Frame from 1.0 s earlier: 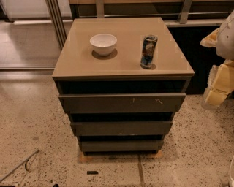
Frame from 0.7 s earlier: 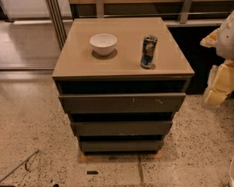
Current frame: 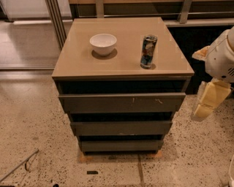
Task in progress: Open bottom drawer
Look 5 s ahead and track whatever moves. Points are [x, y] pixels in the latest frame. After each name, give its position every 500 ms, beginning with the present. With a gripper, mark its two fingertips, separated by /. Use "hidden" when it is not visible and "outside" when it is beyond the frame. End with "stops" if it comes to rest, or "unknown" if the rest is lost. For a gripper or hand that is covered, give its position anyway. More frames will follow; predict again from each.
robot gripper with yellow fingers: [192, 56]/[196, 120] [171, 85]/[174, 140] [165, 96]/[169, 147] [161, 104]/[165, 153] [152, 122]/[154, 166] [149, 129]/[151, 172] [145, 136]/[148, 178] [143, 143]/[146, 183] [142, 148]/[147, 184] [141, 149]/[145, 183] [141, 147]/[144, 181]

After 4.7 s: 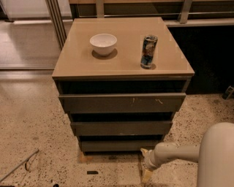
robot gripper with yellow fingers: [141, 149]/[144, 183] [142, 146]/[144, 180] [142, 144]/[144, 176] [143, 141]/[143, 173] [141, 138]/[142, 168] [140, 136]/[140, 164] [138, 136]/[138, 163] [138, 137]/[137, 163] [138, 138]/[139, 165] [139, 140]/[140, 167] [140, 144]/[143, 171]

